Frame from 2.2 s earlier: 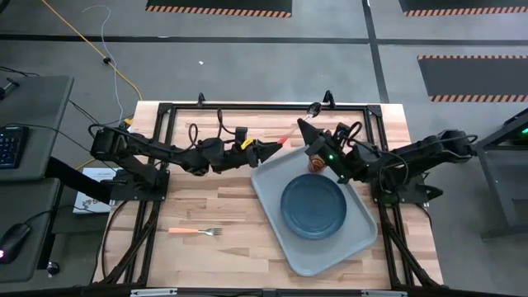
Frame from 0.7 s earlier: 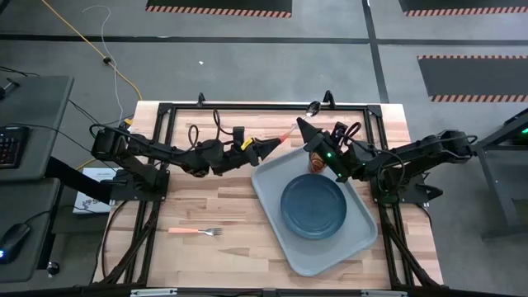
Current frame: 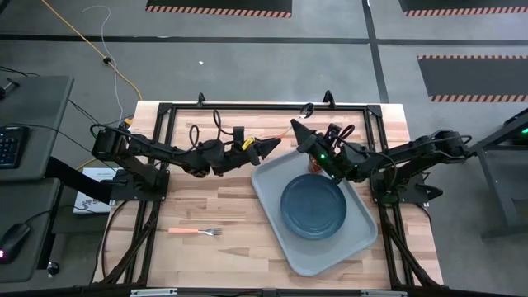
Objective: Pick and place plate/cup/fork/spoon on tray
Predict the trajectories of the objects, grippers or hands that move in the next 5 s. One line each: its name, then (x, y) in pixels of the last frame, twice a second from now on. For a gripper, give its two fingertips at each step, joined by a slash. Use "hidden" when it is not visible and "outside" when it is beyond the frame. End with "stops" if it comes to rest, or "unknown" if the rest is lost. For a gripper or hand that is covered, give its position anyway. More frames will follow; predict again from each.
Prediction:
spoon with red-orange handle: (291, 126) (291, 126) (277, 123) (270, 145) (276, 179) (281, 179) (282, 183) (284, 186) (286, 191) (290, 198) (276, 169)
dark blue plate: (314, 206) (314, 206) (314, 206) (314, 206) (314, 206) (314, 207) (315, 209) (317, 213) (319, 217) (324, 226) (324, 226)
robot's left gripper: (280, 139)/(281, 140) (280, 140)/(280, 140) (272, 131)/(272, 131) (258, 160)/(258, 161) (264, 188)/(264, 188) (271, 185)/(271, 185) (271, 190)/(271, 190) (273, 194)/(273, 194) (273, 198)/(273, 198) (277, 204)/(277, 204) (267, 177)/(267, 177)
robot's right gripper: (292, 120)/(292, 120) (292, 120)/(292, 120) (295, 120)/(296, 120) (317, 121)/(322, 119) (329, 122)/(335, 120) stops

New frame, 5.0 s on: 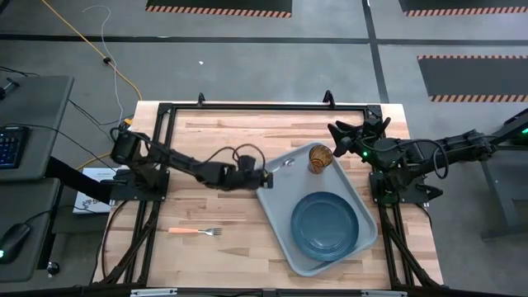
spoon with red-orange handle: (276, 169) (287, 168) stops
fork with peach handle: (196, 231) (196, 231) (196, 231) (196, 231) (196, 231) (196, 231) (196, 231) (196, 231) (196, 231) (195, 232) (210, 201)
robot's left gripper: (267, 177)/(267, 177) (278, 176)/(278, 176) (275, 176)/(277, 176) (273, 173)/(276, 172) (269, 172)/(275, 172) (269, 163)/(275, 164) (245, 189)/(248, 196) (195, 230)/(194, 240) (197, 224)/(196, 239) (194, 229)/(194, 232) (204, 204)/(204, 205)

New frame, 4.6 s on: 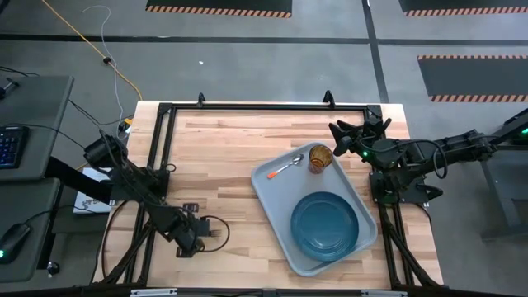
fork with peach handle: (195, 232) (214, 193) (242, 162) (261, 152) (265, 150) (269, 149) (279, 156) (297, 183) (282, 183) (286, 183) (287, 184)
robot's left gripper: (194, 229)/(194, 231) (212, 194)/(213, 195) (249, 156)/(250, 156) (264, 152)/(265, 153) (265, 151)/(266, 152) (267, 151)/(268, 152) (264, 145)/(270, 154) (248, 126)/(255, 137) stops
robot's right gripper: (330, 124)/(337, 122) (322, 134)/(327, 131) (283, 148)/(287, 144) (269, 144)/(276, 139) (273, 136)/(281, 131) (275, 134)/(278, 132) (290, 135)/(291, 135) (308, 171)/(308, 171) (295, 171)/(295, 171) (299, 172)/(299, 172) (300, 170)/(300, 170)

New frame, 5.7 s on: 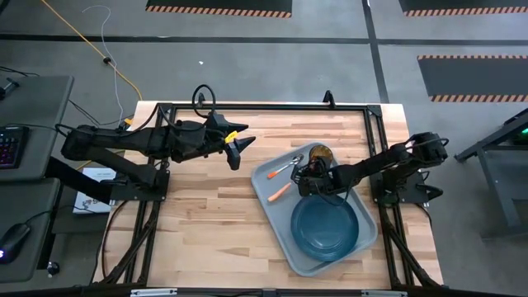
fork with peach handle: (290, 185) (290, 186) (291, 187) (291, 188) (291, 188) (291, 188) (291, 188) (291, 185) (289, 180) (292, 177) (295, 175)
amber translucent cup: (319, 159) (319, 159) (319, 159) (318, 155) (317, 151) (317, 151) (317, 151) (317, 151) (317, 151) (320, 150) (323, 148)
robot's right gripper: (302, 173)/(302, 173) (303, 177)/(303, 177) (301, 176)/(306, 177) (301, 176)/(306, 177) (276, 196)/(276, 196) (268, 211)/(268, 211) (274, 210)/(274, 210) (274, 204)/(274, 204) (274, 189)/(274, 189) (286, 188)/(286, 188) (303, 181)/(303, 181)

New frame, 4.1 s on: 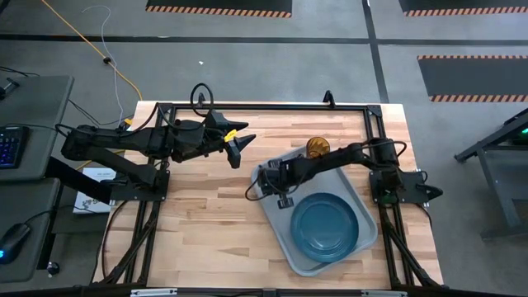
amber translucent cup: (317, 151) (320, 149) (323, 148) (323, 147) (325, 145) stops
robot's right gripper: (274, 188)/(274, 188) (292, 188)/(292, 188) (307, 178)/(307, 178) (319, 177)/(319, 177) (319, 174)/(319, 174) (322, 174)/(322, 174) (323, 171)/(323, 171) (331, 155)/(331, 155) (326, 160)/(326, 160) (333, 159)/(333, 159) (331, 153)/(331, 153)

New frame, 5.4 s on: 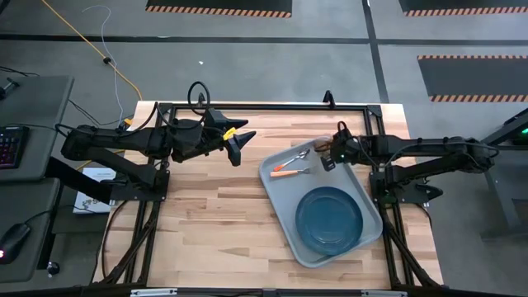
robot's right gripper: (331, 151)/(331, 151) (330, 156)/(331, 156) (341, 170)/(342, 170) (332, 163)/(338, 167) (336, 155)/(341, 160) (344, 145)/(344, 145) (332, 152)/(332, 152) (323, 150)/(323, 150) (321, 150)/(321, 150) (320, 151)/(321, 150) (314, 148)/(319, 142)

